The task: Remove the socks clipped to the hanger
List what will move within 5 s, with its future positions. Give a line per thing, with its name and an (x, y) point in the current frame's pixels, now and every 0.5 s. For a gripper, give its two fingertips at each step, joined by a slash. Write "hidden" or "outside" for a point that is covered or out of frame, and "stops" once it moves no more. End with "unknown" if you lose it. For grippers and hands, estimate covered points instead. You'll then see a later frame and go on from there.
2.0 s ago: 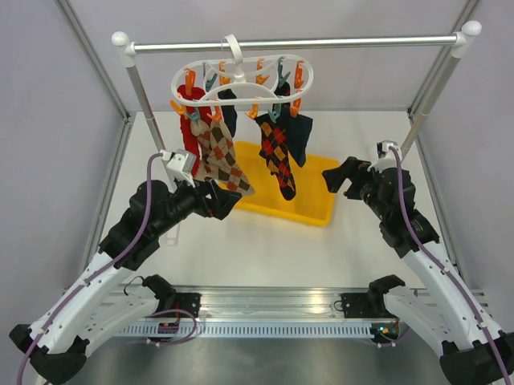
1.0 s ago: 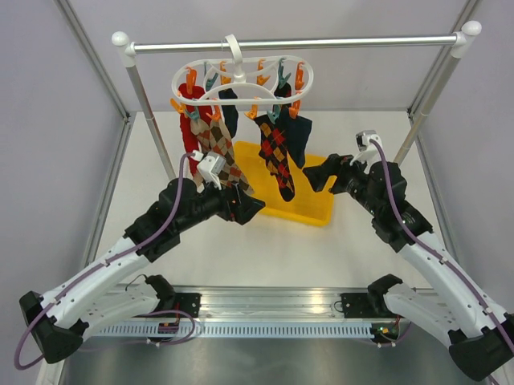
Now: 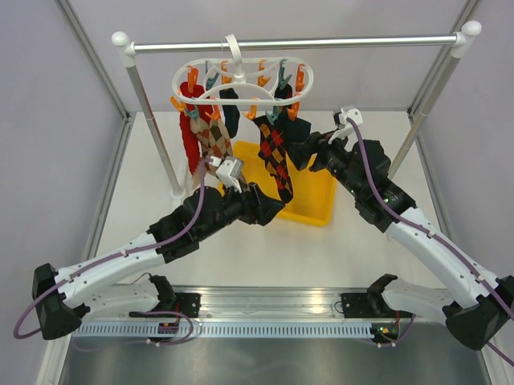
navy sock: (295, 136) (297, 137) (295, 140) (294, 140) (294, 141) (293, 142) (289, 145) stops
black and red argyle sock: (275, 157) (275, 157) (273, 157) (272, 157) (272, 158) (272, 160) (270, 162) (264, 164) (268, 163) stops
beige argyle sock: (224, 159) (225, 158) (223, 156) (223, 155) (222, 156) (222, 156) (220, 154) (216, 151) (219, 152) stops
beige argyle sock: (206, 152) (208, 152) (209, 152) (210, 151) (209, 152) (208, 151) (206, 148) (202, 142) (206, 145) stops
red sock: (191, 128) (193, 127) (193, 126) (194, 124) (193, 125) (192, 126) (192, 120) (191, 112) (192, 117) stops
robot's left gripper: (266, 197)/(283, 202) (283, 190)/(301, 194) (298, 180)/(316, 182) (297, 171)/(315, 174) (299, 166)/(311, 169) (304, 167)/(304, 167) (301, 169)/(301, 169) stops
robot's right gripper: (288, 144)/(306, 138) (297, 137)/(299, 136) (295, 142)/(296, 141) (293, 145)/(293, 145) (292, 145)/(292, 145) (290, 145)/(295, 144) (292, 144)/(312, 138) (288, 136)/(308, 123) (277, 137)/(298, 121) (279, 127)/(300, 113) (279, 118)/(299, 106)

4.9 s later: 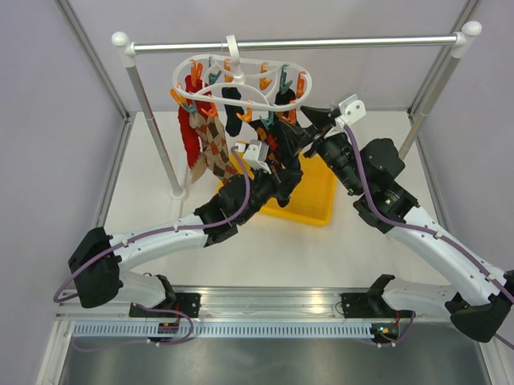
navy sock: (288, 146) (288, 146) (286, 149) (295, 189) (302, 184) stops
robot's left gripper: (301, 171)/(301, 171) (301, 171)/(301, 171) (301, 172)/(301, 172) (304, 185)/(304, 185) (309, 169)/(314, 169) (304, 185)/(319, 188) (290, 212)/(305, 218) (260, 203)/(278, 207) (266, 180)/(289, 180) (266, 176)/(290, 174) (267, 174)/(292, 172)
robot's right gripper: (280, 119)/(300, 106) (284, 111)/(291, 107) (284, 111)/(291, 107) (284, 111)/(290, 107) stops

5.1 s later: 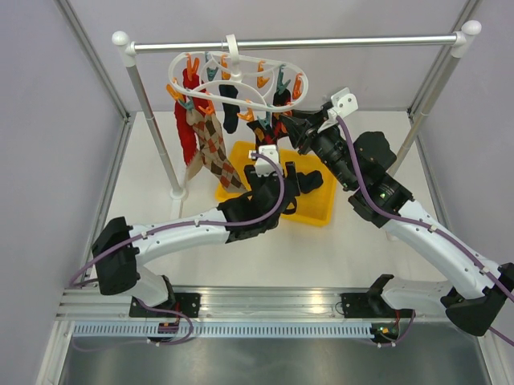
black and red argyle sock: (266, 160) (264, 160) (267, 161) (267, 161) (268, 160) (268, 160) (268, 162) (254, 180) hidden hidden hidden
robot's left gripper: (267, 174)/(291, 172) (276, 175)/(278, 175) (274, 181)/(274, 181) (274, 180)/(274, 180) (275, 178)/(275, 178) (277, 179)/(277, 179) (278, 179)/(278, 179) (277, 180)/(277, 180) (277, 178)/(277, 178) (288, 162)/(289, 162) (283, 175)/(302, 177)
robot's right gripper: (281, 114)/(288, 110) (282, 114)/(288, 111) (284, 119)/(295, 112) (288, 134)/(305, 122) (259, 133)/(276, 120) (259, 125)/(278, 112) (259, 117)/(276, 106) (266, 110)/(269, 108) stops

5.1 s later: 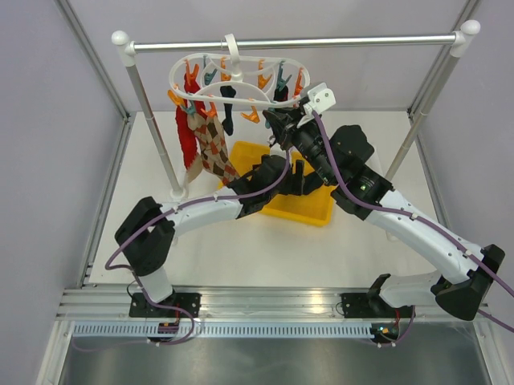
white oval clip hanger: (239, 81) (239, 81) (238, 81) (238, 81) (237, 81) (238, 81) (239, 82) (252, 83) stops
beige argyle sock: (219, 155) (220, 156) (219, 156) (221, 157) (220, 156) (220, 155) (220, 154) (227, 154) stops
beige argyle sock: (204, 149) (205, 149) (204, 149) (205, 150) (203, 149) (204, 149) (205, 149) (213, 154) stops
red sock: (187, 120) (188, 121) (187, 121) (187, 121) (186, 121) (187, 121) (188, 121) (197, 133) (200, 135) stops
navy sock: (227, 109) (231, 110) (227, 110) (228, 109) (229, 110) (227, 110) (229, 110) (237, 115) (241, 115) stops
robot's left gripper: (282, 177)/(303, 180) (275, 192)/(294, 199) (238, 191)/(258, 193) (218, 197)/(243, 195) (225, 186)/(252, 182) (225, 184)/(242, 180) (235, 182)/(235, 182) (247, 182)/(247, 182) (254, 181)/(254, 181) (257, 182)/(257, 182) (258, 183)/(258, 183)
robot's right gripper: (266, 109)/(270, 107) (268, 109)/(271, 107) (268, 109)/(271, 107) (268, 110)/(271, 108) (267, 111)/(270, 109) (266, 110)/(269, 109) (267, 111)/(270, 110) (271, 135)/(287, 124) (243, 155)/(258, 136) (217, 146)/(237, 127) (213, 126)/(237, 110)

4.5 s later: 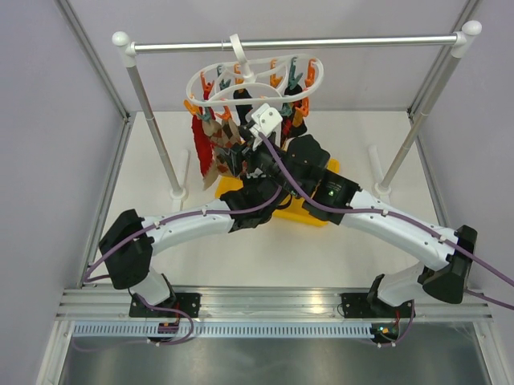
beige argyle sock: (231, 154) (231, 155) (231, 156) (230, 157) (232, 170) (244, 196) (259, 207) hidden (279, 192) (275, 188) (275, 188)
red sock: (202, 135) (202, 138) (201, 140) stops
robot's left gripper: (257, 182)/(257, 182) (258, 183)/(258, 183) (258, 183)/(258, 183) (257, 183)/(257, 183) (257, 185)/(257, 185) (264, 180)/(264, 180) (286, 153)/(286, 153) (302, 146)/(302, 146) (286, 176)/(287, 176) (281, 189)/(285, 190) (268, 196)/(283, 199)
robot's right gripper: (217, 146)/(238, 127) (214, 126)/(237, 110) (210, 124)/(233, 107) (214, 118)/(226, 108) (217, 116)/(224, 110) stops

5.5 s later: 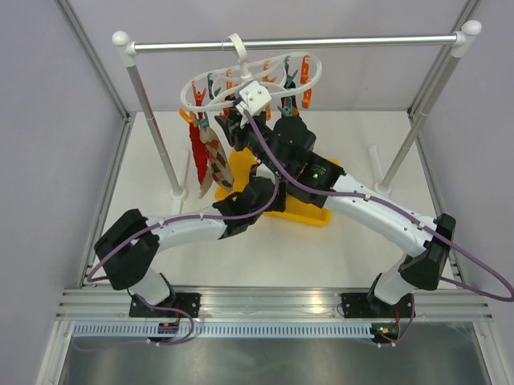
beige argyle sock: (217, 159) (217, 160) (221, 161) (225, 162) (227, 163) (228, 160) stops
red sock: (198, 144) (205, 146) (207, 147) (210, 148) (211, 147) (209, 146) (205, 144) (200, 137) (195, 135) (199, 133) (194, 134)
robot's left gripper: (269, 189)/(286, 194) (256, 196)/(272, 202) (234, 185)/(252, 190) (214, 174)/(232, 174) (218, 169)/(241, 168) (225, 161)/(241, 159) (233, 160)/(233, 160) (234, 159)/(234, 159) (236, 158)/(236, 158) (238, 164)/(238, 164) (238, 164)/(238, 164)
robot's right gripper: (217, 115)/(224, 109) (223, 117)/(230, 112) (226, 118)/(233, 112) (227, 119)/(234, 114) (228, 119)/(235, 113) (227, 119)/(234, 114) (229, 120)/(236, 115) (234, 141)/(257, 123) (243, 184)/(262, 164) (233, 189)/(252, 170) (238, 180)/(247, 172)

